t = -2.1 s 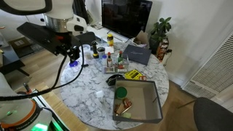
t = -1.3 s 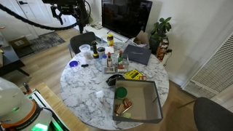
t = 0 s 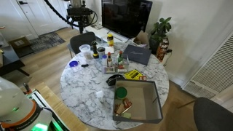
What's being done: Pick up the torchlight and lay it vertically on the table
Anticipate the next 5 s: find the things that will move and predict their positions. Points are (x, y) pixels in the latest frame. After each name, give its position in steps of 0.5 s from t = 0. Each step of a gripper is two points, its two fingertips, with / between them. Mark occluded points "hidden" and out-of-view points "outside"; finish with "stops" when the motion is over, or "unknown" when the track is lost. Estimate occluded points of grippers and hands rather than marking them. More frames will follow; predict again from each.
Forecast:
black and yellow torchlight: (95, 50) (95, 50) (95, 50) (95, 50) (95, 50) (95, 50) (94, 50) (94, 53) (93, 57) stops
gripper: (85, 28)/(74, 29) (90, 35)/(80, 35) (92, 39)/(83, 38) (93, 39)/(84, 38) (96, 43)/(89, 41) (98, 45)/(92, 42) (97, 45)/(93, 43) (95, 47)/(91, 45) (94, 51)/(89, 50) (94, 52)/(88, 53) (93, 51)/(88, 53)

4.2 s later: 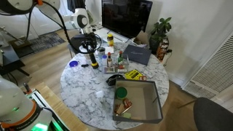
black and yellow torchlight: (92, 59) (92, 58) (92, 57) (90, 55) (89, 55) (85, 58) (83, 60) (84, 61) (85, 67) (86, 71) (86, 74)
gripper: (94, 52)/(89, 52) (94, 51)/(88, 53) (93, 51)/(87, 54) (90, 49)/(86, 53) (89, 48)/(86, 52) (86, 53)/(81, 56) (85, 54)/(79, 56) (87, 57)/(81, 59) (89, 68)/(83, 70) (91, 74)/(85, 76) (92, 76)/(86, 78)

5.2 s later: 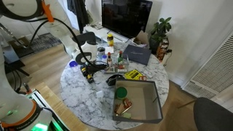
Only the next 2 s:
gripper: (92, 76)/(87, 78) (93, 75)/(88, 77) (92, 69)/(83, 72) (90, 62)/(80, 64) (87, 62)/(76, 63)

